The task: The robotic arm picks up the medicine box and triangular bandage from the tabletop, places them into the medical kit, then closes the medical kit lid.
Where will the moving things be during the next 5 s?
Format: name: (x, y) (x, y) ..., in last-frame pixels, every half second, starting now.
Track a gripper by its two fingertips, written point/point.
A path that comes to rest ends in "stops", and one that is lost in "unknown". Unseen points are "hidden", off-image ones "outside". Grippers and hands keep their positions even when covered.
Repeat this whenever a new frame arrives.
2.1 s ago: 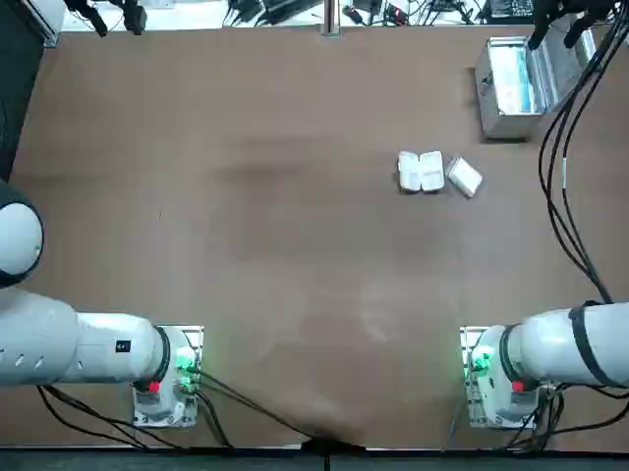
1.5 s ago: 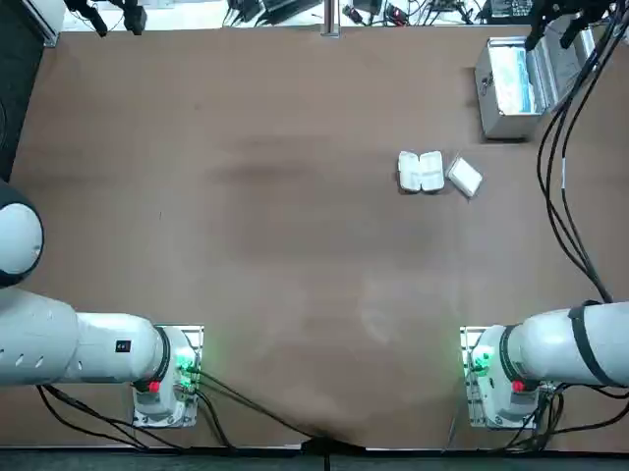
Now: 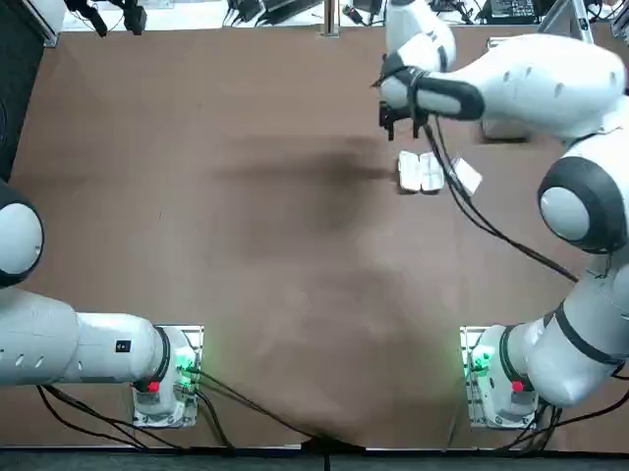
white folded triangular bandage pack: (421, 172) (421, 172) (421, 172) (420, 171) (423, 158) (453, 121) (495, 98) (509, 94) (512, 92) stops
right gripper: (390, 139)/(417, 137) (386, 163)/(412, 161) (392, 169)/(410, 166) (397, 168)/(406, 166) (406, 146)/(415, 144) (443, 102)/(450, 100) (482, 80)/(489, 78) (497, 75)/(505, 73) (499, 78)/(507, 76) (501, 81)/(509, 79) (501, 84)/(509, 82)

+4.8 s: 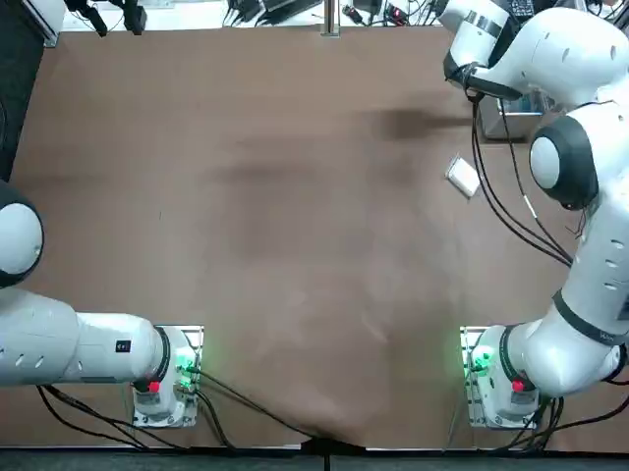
right gripper: (501, 82)/(509, 80) (501, 86)/(509, 84) (501, 89)/(509, 87) (501, 90)/(509, 88) (502, 91)/(512, 89) (502, 91)/(516, 89) (501, 88)/(521, 86) (499, 83)/(522, 81) (498, 77)/(523, 75) (494, 73)/(520, 71) (467, 99)/(494, 95)

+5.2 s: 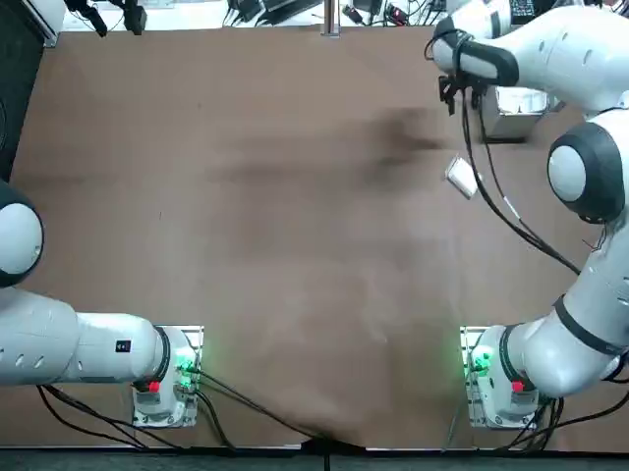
small white medicine box: (464, 177) (464, 177) (464, 177) (464, 177) (465, 178) (466, 174) (460, 148) (460, 100) (493, 57) (521, 40) (520, 45)
right gripper: (451, 115)/(478, 110) (445, 135)/(470, 130) (439, 155)/(462, 151) (443, 163)/(465, 156) (449, 165)/(466, 157) (454, 160)/(466, 154) (454, 133)/(466, 127) (464, 86)/(476, 81) (496, 44)/(508, 39) (519, 29)/(531, 26) (518, 35)/(530, 31)

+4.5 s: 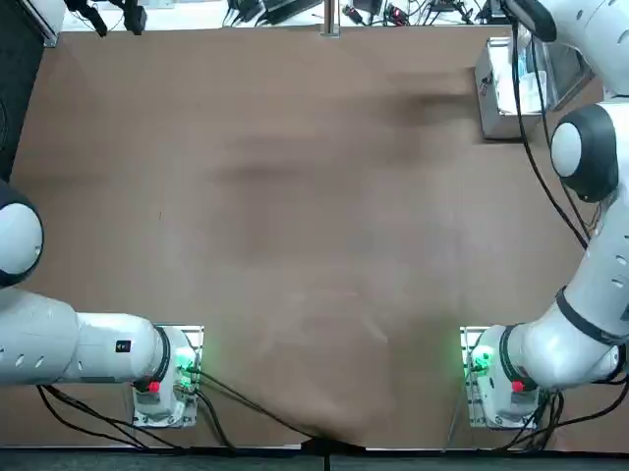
small white medicine box: (521, 40) (520, 45) (519, 49) (519, 53) stops
right gripper: (519, 29)/(531, 26) (518, 35)/(530, 31) (517, 40)/(529, 36) (516, 44)/(527, 40) (515, 47)/(526, 43) (512, 49)/(526, 45) (507, 49)/(527, 44) (508, 42)/(531, 37) (511, 35)/(535, 31) outside outside

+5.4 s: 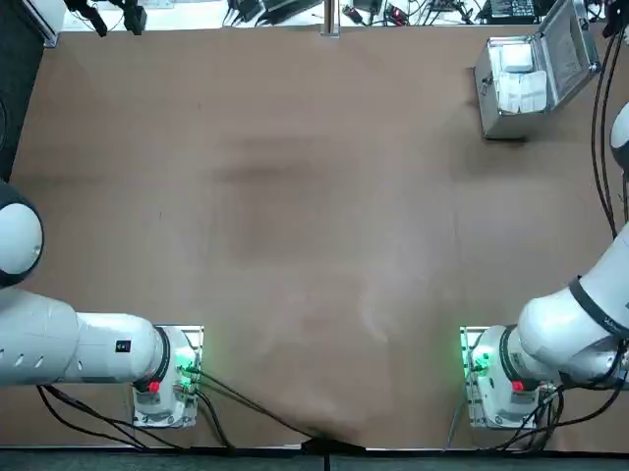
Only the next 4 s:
silver medical kit lid: (566, 52) (560, 49) (522, 68) stops
right gripper: (609, 31)/(627, 24) (584, 34)/(602, 22) (544, 32)/(560, 20) (535, 31)/(550, 19) (526, 27)/(544, 18) (511, 18)/(544, 12) (514, 17)/(549, 14) (530, 34)/(567, 30) (540, 52)/(578, 49)

